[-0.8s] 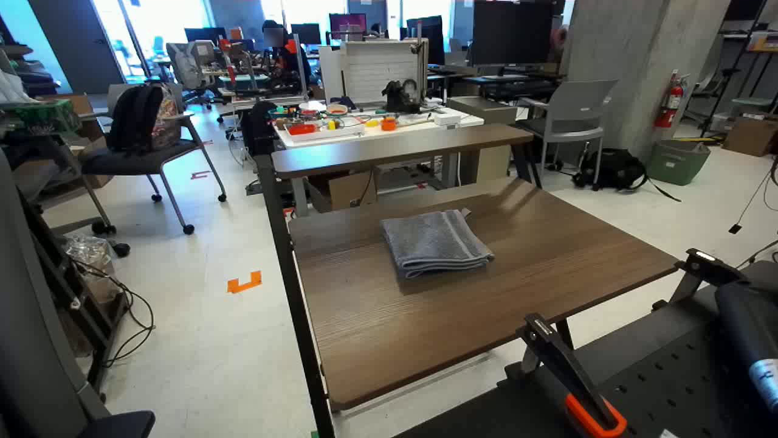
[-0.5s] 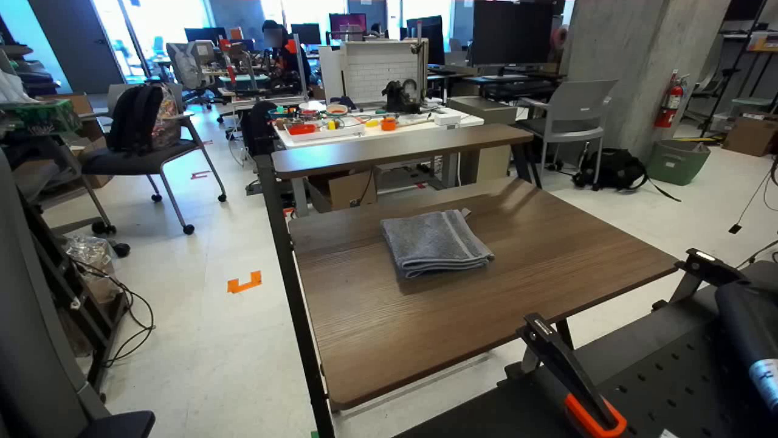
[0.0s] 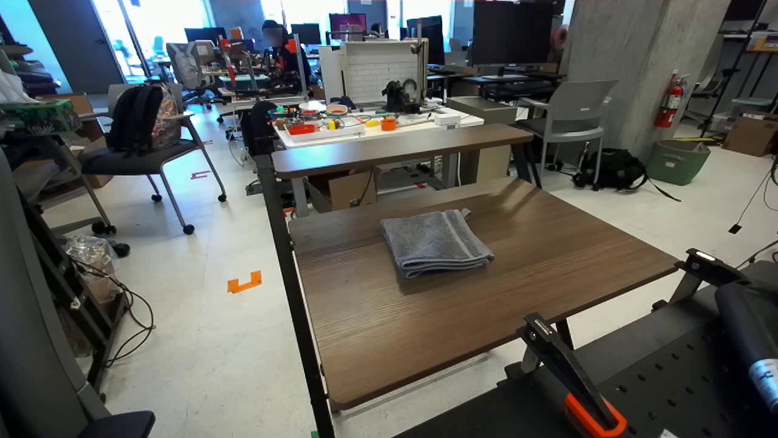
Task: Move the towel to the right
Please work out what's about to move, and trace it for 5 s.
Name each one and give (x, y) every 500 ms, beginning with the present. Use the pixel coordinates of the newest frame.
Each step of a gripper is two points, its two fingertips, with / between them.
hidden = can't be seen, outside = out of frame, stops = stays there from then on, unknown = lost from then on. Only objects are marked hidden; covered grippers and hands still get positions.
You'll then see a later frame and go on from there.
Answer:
folded gray towel: (435, 242) (435, 242) (435, 242) (435, 242) (435, 242) (435, 242) (435, 242) (435, 241) (444, 234) (465, 226) (483, 220)
gripper: outside outside/(458, 6) (458, 91)/(388, 87) (450, 168)/(397, 163) (459, 206)/(411, 204) (462, 222)/(418, 221) (467, 221)/(424, 221) (464, 225)/(423, 225) (474, 220)/(434, 221) (494, 218)/(455, 219) (525, 211)/(487, 210)

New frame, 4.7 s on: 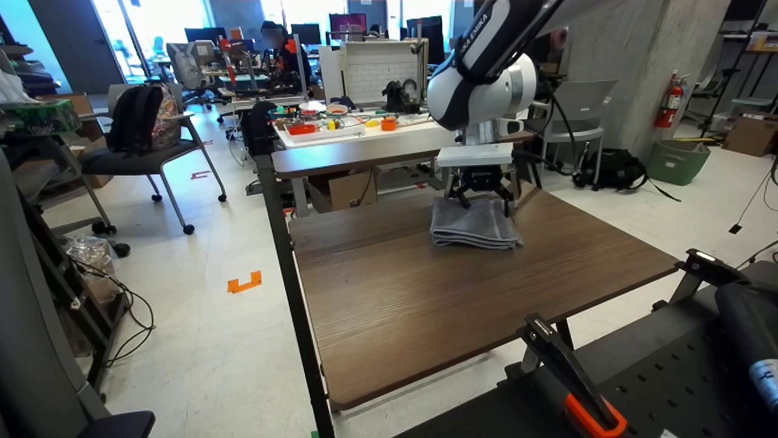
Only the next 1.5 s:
folded gray towel: (474, 223) (490, 217) (506, 212) (501, 211)
gripper: (506, 215)/(468, 216) (541, 209)/(503, 207) (541, 206)/(504, 203) (519, 176)/(480, 174)

